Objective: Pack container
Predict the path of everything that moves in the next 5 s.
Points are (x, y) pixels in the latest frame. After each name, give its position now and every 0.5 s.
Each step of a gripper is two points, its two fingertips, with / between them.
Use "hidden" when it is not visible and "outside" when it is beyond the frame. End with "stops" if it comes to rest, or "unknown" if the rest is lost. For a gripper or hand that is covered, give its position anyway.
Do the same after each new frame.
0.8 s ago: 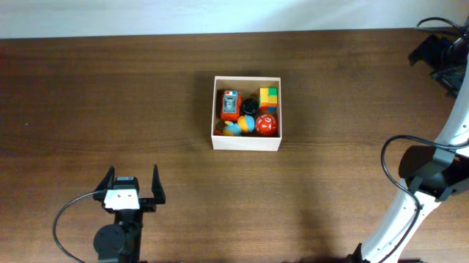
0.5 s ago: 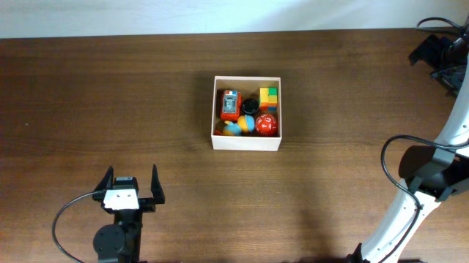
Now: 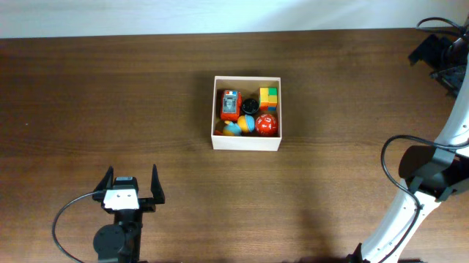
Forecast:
robot's right gripper: (413, 64)/(444, 90) (394, 60)/(427, 83) (283, 52)/(330, 56) (330, 69)/(375, 78) (334, 117)/(378, 111) (326, 147)/(367, 139) (324, 160)/(361, 154) (320, 165)/(357, 159) (321, 165)/(359, 158) stops

